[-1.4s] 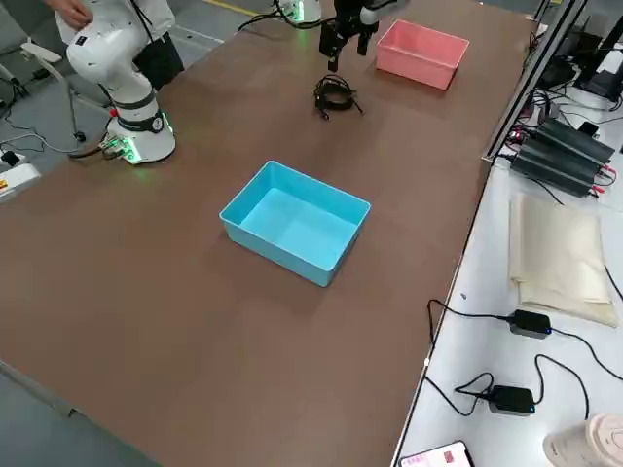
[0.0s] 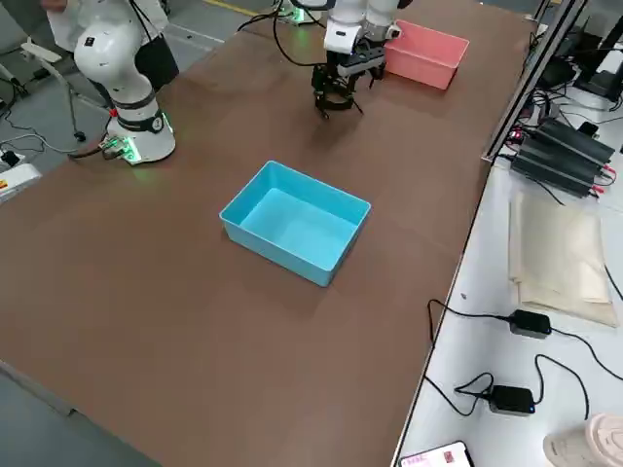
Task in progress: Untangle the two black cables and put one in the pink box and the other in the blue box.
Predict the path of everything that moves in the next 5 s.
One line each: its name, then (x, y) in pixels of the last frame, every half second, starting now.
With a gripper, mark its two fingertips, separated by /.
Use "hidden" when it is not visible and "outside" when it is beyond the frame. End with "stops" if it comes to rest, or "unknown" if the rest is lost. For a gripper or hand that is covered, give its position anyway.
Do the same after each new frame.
thin black cable: (338, 103) (338, 104) (338, 104) (337, 99) (337, 91) (336, 82) (336, 73) (336, 64) (339, 62) (342, 59) (343, 57)
coiled black cable: (334, 92) (335, 93) (336, 93) (340, 89) (346, 81) (352, 74) (354, 65) (352, 54) (356, 52) (360, 50) (364, 49)
left gripper: (322, 106)/(349, 99) (323, 108)/(342, 102) (324, 109)/(336, 106) (324, 105)/(333, 103) (324, 98)/(331, 96) (323, 91)/(329, 88) (325, 82)/(330, 81) (327, 74)/(332, 72) (331, 71)/(335, 69) (334, 69)/(339, 67) (334, 67)/(339, 65)
right gripper: (351, 81)/(371, 88) (349, 88)/(365, 95) (346, 95)/(360, 102) (348, 92)/(359, 98) (353, 82)/(362, 86) (359, 72)/(365, 75) (360, 61)/(365, 63) (358, 50)/(363, 52) (364, 47)/(368, 49) (369, 44)/(374, 46) (373, 43)/(378, 45)

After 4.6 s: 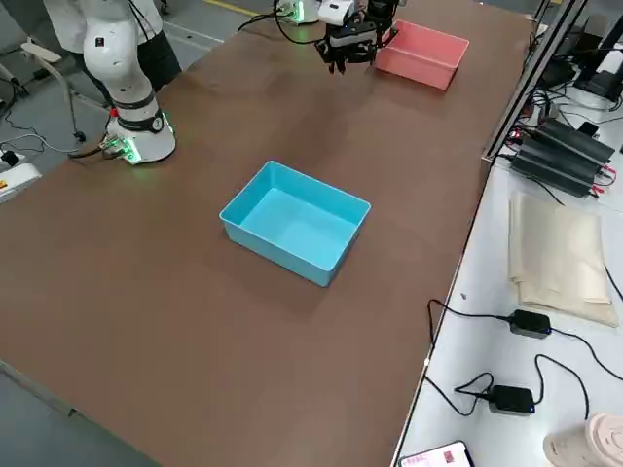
thin black cable: (343, 58) (343, 57) (338, 59) (323, 66) (312, 108) (302, 150) (291, 192) (302, 205) (299, 217) (296, 229) (295, 232)
coiled black cable: (361, 50) (364, 49) (374, 46) (393, 38) (405, 42) (417, 47) (429, 52) stops
left gripper: (335, 68)/(340, 66) (334, 67)/(339, 65) (330, 70)/(335, 68) (321, 80)/(326, 78) (311, 121)/(316, 119) (301, 162)/(306, 160) (291, 203)/(296, 200) (303, 218)/(308, 215) (306, 218)/(306, 212) (309, 217)/(304, 209) (305, 177)/(308, 165)
right gripper: (370, 44)/(375, 46) (374, 43)/(379, 45) (385, 41)/(390, 43) (405, 38)/(410, 40) (412, 37)/(421, 40) (419, 37)/(433, 40) (426, 36)/(444, 40) (430, 6)/(452, 17) outside outside outside

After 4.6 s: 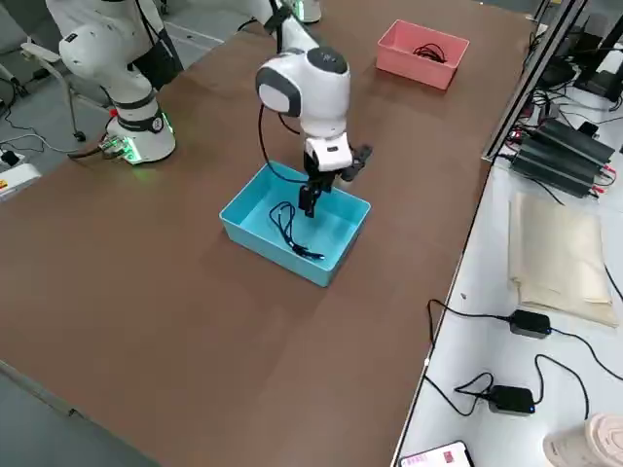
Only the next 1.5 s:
left gripper: (310, 217)/(304, 208) (304, 167)/(309, 154) (298, 118)/(314, 100) (293, 78)/(318, 56)

